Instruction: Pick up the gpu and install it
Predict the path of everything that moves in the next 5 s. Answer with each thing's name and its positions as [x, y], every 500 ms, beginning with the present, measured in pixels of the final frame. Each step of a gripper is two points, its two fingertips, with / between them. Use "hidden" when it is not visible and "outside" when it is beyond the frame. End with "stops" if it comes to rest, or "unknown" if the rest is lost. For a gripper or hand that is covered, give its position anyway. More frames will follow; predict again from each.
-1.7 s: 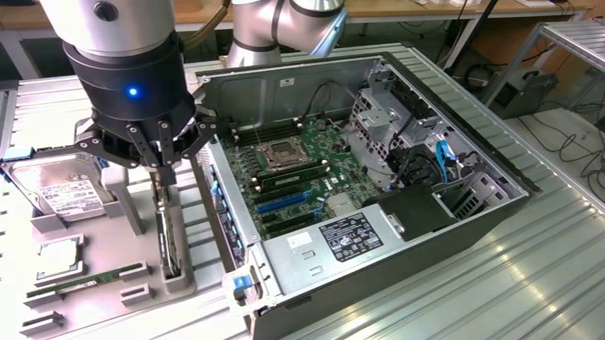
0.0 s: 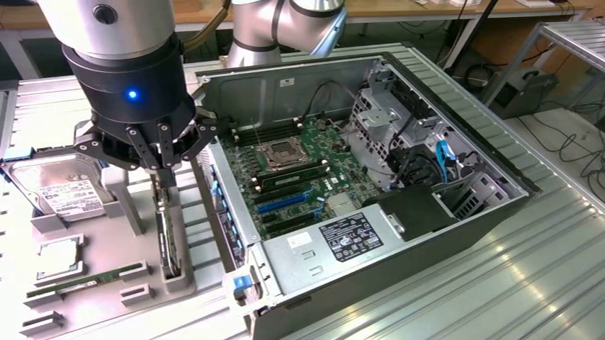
gripper: [170, 179]/[169, 179] [175, 178]/[164, 180] [184, 176]/[154, 182] [182, 178]/[152, 184] [182, 180]/[152, 186] [182, 182]/[152, 188] [182, 184]/[153, 189] [183, 185]/[153, 191] stops

